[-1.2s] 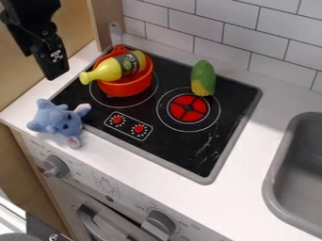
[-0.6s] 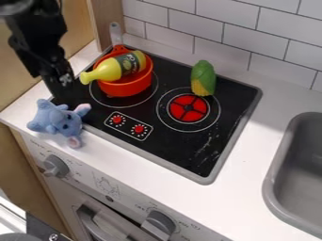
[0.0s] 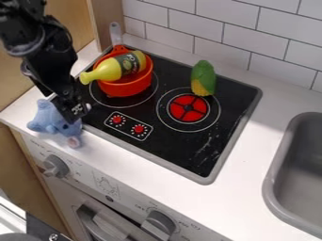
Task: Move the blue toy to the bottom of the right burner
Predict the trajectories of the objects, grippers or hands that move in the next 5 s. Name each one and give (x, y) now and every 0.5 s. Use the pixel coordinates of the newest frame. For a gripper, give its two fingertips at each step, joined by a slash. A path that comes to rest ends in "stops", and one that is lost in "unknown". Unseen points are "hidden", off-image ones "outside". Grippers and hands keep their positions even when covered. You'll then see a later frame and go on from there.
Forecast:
blue plush elephant: (59, 121) (59, 121) (60, 120) (59, 116) (59, 110) (60, 104) (75, 99) (113, 96) (148, 101) (172, 117) (180, 129)
black robot gripper: (75, 121)/(48, 95) (69, 133)/(47, 109) (61, 137)/(49, 119) (55, 135)/(48, 121) (55, 125)/(47, 115) (56, 113)/(46, 108) (72, 105)/(61, 103) (111, 105)/(100, 101) (147, 111)/(136, 106) (174, 127)/(163, 121) (184, 140)/(171, 134)

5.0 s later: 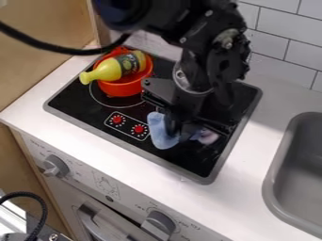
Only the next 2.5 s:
blue plush elephant: (180, 129) (195, 145) stops
black robot gripper: (184, 140)/(171, 134) (184, 144)/(148, 129) (169, 133)/(129, 115) (149, 118)/(106, 96) (137, 88)/(97, 70) (162, 62)/(119, 50)

